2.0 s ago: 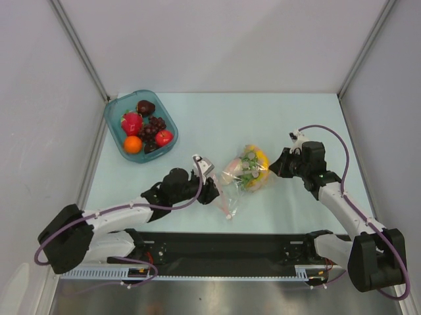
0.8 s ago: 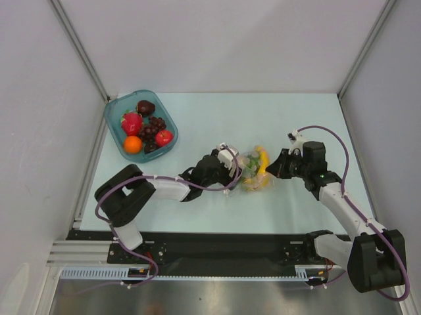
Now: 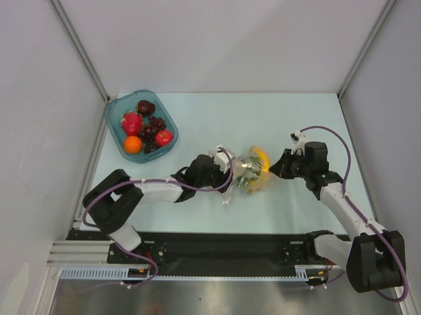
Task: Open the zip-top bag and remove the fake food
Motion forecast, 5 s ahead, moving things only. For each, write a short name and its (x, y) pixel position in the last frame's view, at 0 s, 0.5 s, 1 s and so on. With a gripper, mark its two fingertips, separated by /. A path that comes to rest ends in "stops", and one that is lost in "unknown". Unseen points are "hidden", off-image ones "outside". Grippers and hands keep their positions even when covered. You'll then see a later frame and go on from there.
clear zip-top bag: (244, 173) (248, 176) (246, 177) (244, 178) (243, 179) stops
white radish with green leaves: (240, 168) (240, 178) (227, 174) (206, 169) (175, 152) (154, 121) (142, 116) (141, 122) (141, 139) stops
robot's left gripper: (226, 174)/(234, 182) (224, 185)/(231, 193) (214, 180)/(221, 189) (190, 181)/(200, 187) (164, 171)/(176, 173) (146, 142)/(159, 140) (137, 136)/(149, 133) (135, 138)/(147, 135) (129, 138)/(149, 133) (168, 139)/(186, 142) (197, 166)/(202, 169)

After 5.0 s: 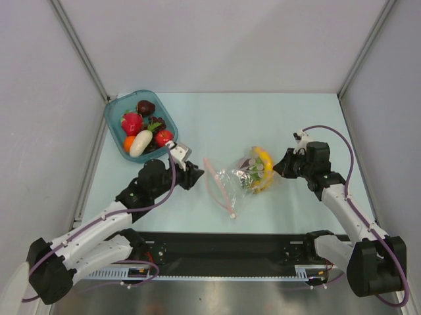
clear zip-top bag: (241, 180) (241, 180) (245, 179) (248, 178) (252, 177) (251, 179) stops
yellow banana bunch: (262, 169) (262, 169) (262, 169) (262, 169) (261, 169) (258, 174) (248, 182) (238, 186) (230, 189) (223, 192) (215, 187)
green grape bunch: (251, 177) (251, 177) (251, 175) (252, 175) (253, 174) (249, 178) (237, 182) (228, 183) (222, 184) (223, 185) (227, 186)
dark purple round fruit: (245, 164) (245, 164) (246, 165) (248, 165) hidden hidden hidden (234, 169) stops
robot's left gripper: (199, 168)/(204, 171) (213, 183)/(216, 186) (227, 185)/(236, 195) (240, 176)/(250, 187) (248, 177)/(257, 188) (250, 187)/(251, 188) (233, 190)/(234, 191) (221, 186)/(222, 187) (216, 195)/(217, 196) (212, 199)/(213, 200) (202, 198)/(203, 199)

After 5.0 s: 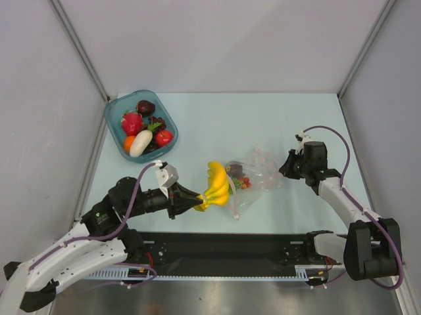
yellow banana bunch: (214, 186) (198, 171) (170, 138) (138, 118) (127, 98) (125, 96) (122, 105) (125, 109) stops
robot's left gripper: (202, 197)/(203, 199) (193, 190)/(193, 191) (174, 151)/(175, 152) (153, 119)/(154, 119) (146, 96)/(147, 96) (143, 95)/(145, 94) (136, 106)/(149, 104) (138, 105)/(157, 102) (162, 118)/(177, 120) (203, 176)/(209, 181) (209, 194)/(214, 200)

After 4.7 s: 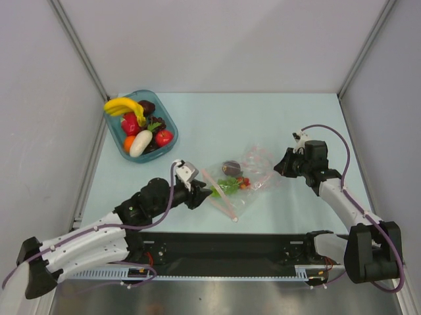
green grape bunch: (222, 188) (223, 188) hidden hidden hidden (222, 194) (204, 178) (180, 158) (162, 139) (162, 134) (161, 134)
robot's left gripper: (206, 184)/(212, 190) (209, 194)/(216, 202) (214, 186)/(224, 201) (215, 182)/(225, 198) (218, 190)/(218, 190) (220, 192)/(220, 192) (205, 199)/(205, 199) (177, 172)/(177, 172) (158, 136)/(158, 136) (161, 127)/(161, 127) (147, 130)/(157, 131)

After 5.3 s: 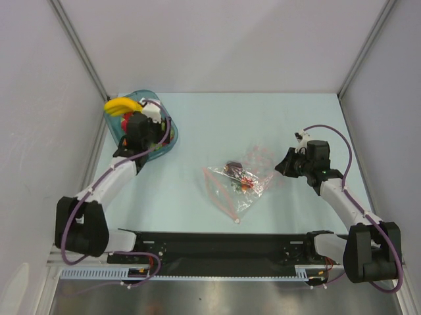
clear zip-top bag: (242, 183) (242, 183) (242, 183) (243, 182) (247, 179) (246, 178) (245, 178) (251, 176) (254, 174) (253, 175) (250, 178)
sprig of small red-orange fruits: (243, 184) (243, 184) (243, 184) (243, 184) (245, 183) (244, 182) (244, 182) (245, 183) hidden (244, 184) (237, 193)
robot's left gripper: (150, 126)/(169, 129) (193, 158)/(202, 165) (206, 188)/(212, 195) (217, 191)/(223, 198) (235, 184)/(242, 194) (228, 182)/(237, 190) (222, 181)/(232, 190) (236, 175)/(248, 188) (243, 175)/(252, 183) (241, 180)/(244, 183) (237, 181)/(240, 184)

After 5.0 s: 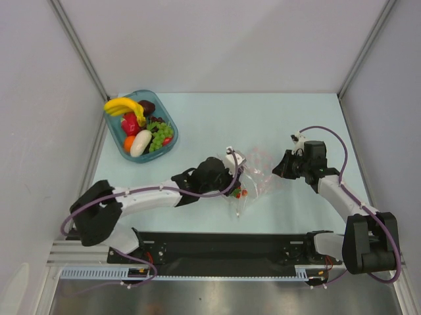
sprig of small red-orange fruits: (238, 192) (218, 200) (175, 166) (136, 138) (130, 130) (125, 134) stops
robot's left gripper: (237, 181)/(240, 184) (217, 188)/(220, 191) (170, 149)/(175, 151) (128, 122)/(133, 121) (120, 118)/(125, 117) (117, 123)/(135, 117) (159, 121)/(176, 123) (210, 172)/(215, 177) (218, 184)/(222, 187) stops
robot's right gripper: (274, 171)/(274, 171) (274, 171)/(274, 171) (274, 171)/(274, 171) (273, 171)/(273, 171) (272, 171)/(272, 171) (272, 171)/(272, 171) (272, 171)/(272, 171) (272, 171)/(272, 171) (273, 171)/(273, 171) (273, 171)/(274, 171) (262, 144)/(270, 144)

